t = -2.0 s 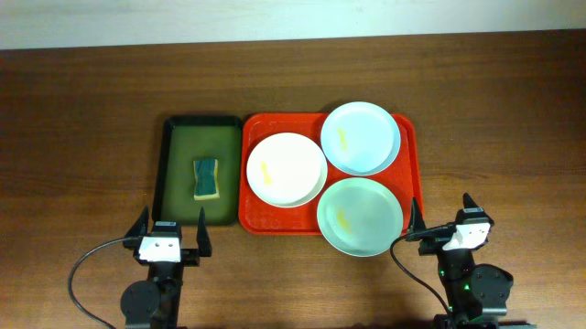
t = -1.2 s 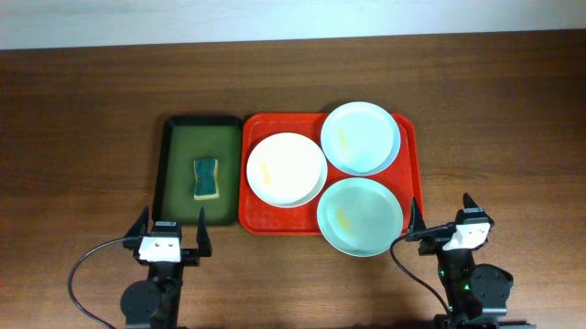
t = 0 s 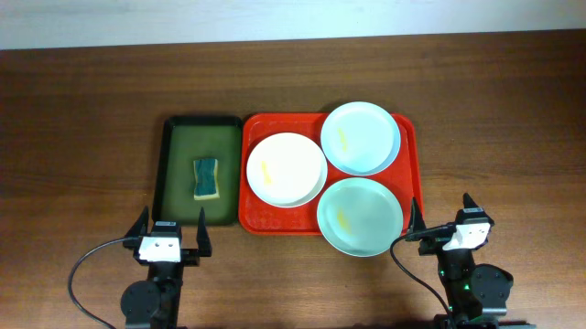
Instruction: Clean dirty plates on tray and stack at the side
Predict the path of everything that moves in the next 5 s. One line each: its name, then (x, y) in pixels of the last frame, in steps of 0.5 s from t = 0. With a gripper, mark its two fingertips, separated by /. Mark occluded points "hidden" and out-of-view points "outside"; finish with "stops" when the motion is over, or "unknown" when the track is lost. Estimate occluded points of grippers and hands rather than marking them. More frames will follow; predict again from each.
robot's left gripper: (149, 207)/(200, 208) (143, 203)/(196, 204) (147, 206)/(199, 208) (123, 172)/(184, 176) (163, 165)/(165, 165) (127, 175)/(169, 162) (153, 178)/(153, 178) (155, 176)/(168, 173) (160, 176)/(177, 174) (160, 176)/(177, 173) (167, 173)/(170, 173)

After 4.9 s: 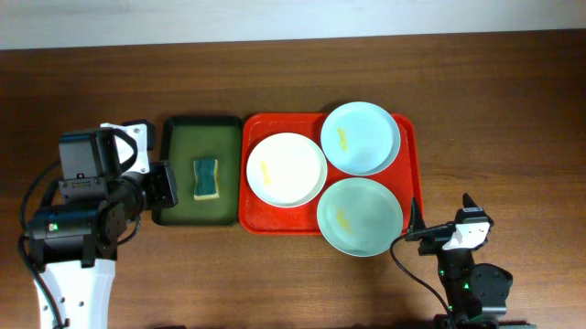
green and yellow sponge: (206, 178) (206, 178) (206, 178) (206, 178) (206, 178) (206, 178) (206, 178) (206, 178) (198, 166) (199, 156) (210, 155)
robot's left gripper: (167, 173)/(170, 173) (171, 167)/(171, 167) (193, 179)/(212, 177) (196, 172)/(210, 170) (198, 174)/(212, 171) (198, 174)/(212, 171) (198, 174)/(212, 171) (196, 176)/(210, 173) (205, 182)/(205, 182) (202, 154)/(202, 154) (201, 157)/(201, 157)
robot's right gripper: (414, 198)/(462, 196) (414, 198)/(462, 196) (392, 208)/(433, 197) (360, 167)/(378, 168) (321, 165)/(327, 164) (325, 168)/(328, 167) (320, 166)/(325, 166) (326, 175)/(326, 175) (324, 176)/(329, 175) (328, 179)/(332, 179) (328, 182)/(328, 182)

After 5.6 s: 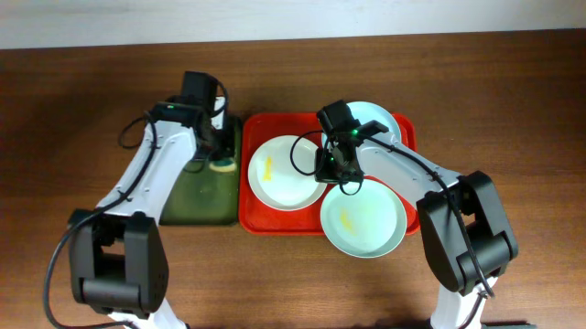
green and yellow sponge: (223, 153) (250, 159) (278, 164) (272, 164) (284, 171) (274, 170) (260, 175) (197, 174) (198, 182) stops
robot's left gripper: (219, 149)/(219, 149) (265, 157)/(265, 157) (282, 164)/(282, 164) (290, 177)/(290, 177) (274, 168)/(274, 168) (268, 166)/(268, 166) (262, 147)/(262, 147) (200, 180)/(201, 180) (123, 149)/(169, 128) stops
robot's right gripper: (329, 177)/(329, 177) (329, 177)/(329, 177) (331, 177)/(331, 177) (331, 177)/(331, 177) (331, 177)/(331, 177) (330, 177)/(330, 177) (328, 178)/(328, 178) (328, 177)/(328, 177) (325, 174)/(327, 175) (324, 166)/(324, 166) (325, 174)/(325, 174)

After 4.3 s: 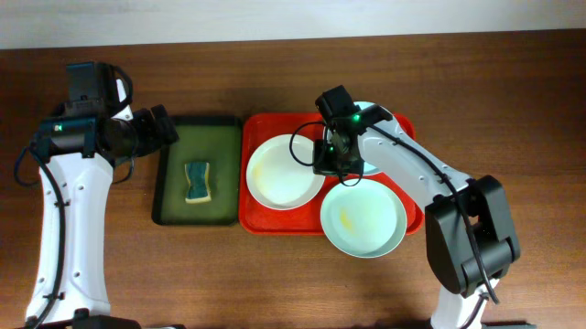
white plate: (286, 172) (285, 171) (284, 173) (268, 162) (242, 142) (206, 104) (193, 100) (317, 104) (415, 117) (445, 146) (458, 157)
pale green plate: (363, 218) (363, 218) (363, 218) (363, 218) (363, 218) (363, 218) (363, 218) (363, 218) (363, 218) (363, 218) (336, 209)
robot's right gripper: (325, 172)/(326, 172) (325, 167)/(326, 167) (318, 170)/(329, 172) (322, 175)/(323, 175) (319, 149)/(319, 149) (240, 98)/(240, 98) (232, 73)/(232, 73) (297, 111)/(297, 111) (510, 174)/(510, 174) (467, 172)/(490, 188) (397, 204)/(407, 205)

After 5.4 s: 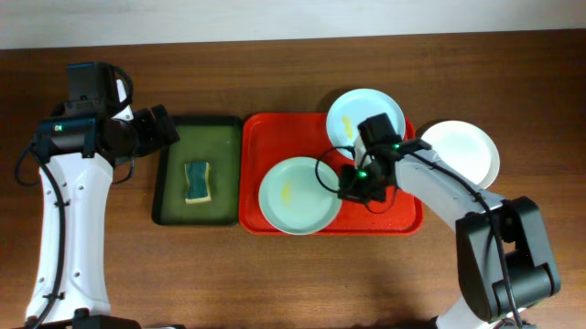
green and yellow sponge: (198, 182) (198, 182) (198, 182) (198, 182) (197, 183) (192, 166) (186, 141) (188, 144) (219, 154) (259, 166) (280, 175)
pale green plate: (300, 196) (297, 184) stops
robot's left gripper: (124, 150)/(170, 129) (124, 150)/(170, 129) (124, 150)/(170, 129) (134, 152)/(171, 136) (189, 179)/(205, 178) (197, 169)/(197, 169) (185, 142)/(185, 142) (187, 145)/(187, 145) (187, 146)/(187, 146) (216, 148)/(216, 148) (284, 172)/(284, 172)
robot's right gripper: (340, 197)/(340, 197) (337, 183)/(345, 185) (339, 186)/(341, 186) (339, 189)/(341, 189) (338, 189)/(341, 189) (323, 189)/(350, 189) (341, 181)/(343, 181) (334, 189)/(341, 189) (340, 188)/(340, 188) stops

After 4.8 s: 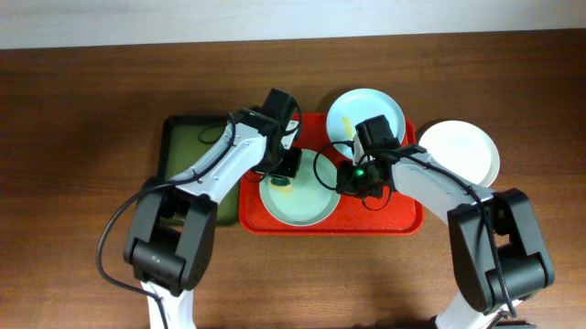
green and yellow sponge: (283, 174) (275, 177) (279, 181) (280, 184) (280, 187) (282, 179) (303, 194) (221, 171) (188, 177) stops
pale green plate: (299, 187) (297, 186) (297, 186) (297, 186) (297, 186) (297, 185) (297, 185) (297, 184) (293, 182) (262, 165) (226, 154)
robot's left gripper: (287, 169)/(287, 169) (274, 176)/(274, 176) (278, 167)/(278, 167) (276, 183)/(286, 184) (280, 185)/(280, 185) (280, 176)/(280, 176) (314, 186)/(314, 186) (242, 159)/(242, 159) (181, 170)/(199, 166) (146, 128)/(192, 117) (146, 128)/(192, 117)
robot's right gripper: (339, 189)/(339, 189) (335, 189)/(335, 189) (336, 189)/(336, 189) (336, 189)/(336, 189) (336, 189)/(336, 189) (336, 189)/(336, 189) (337, 189)/(337, 189) (319, 186)/(348, 194) (326, 189)/(346, 194) (338, 195)/(338, 195) (270, 145)/(270, 145)

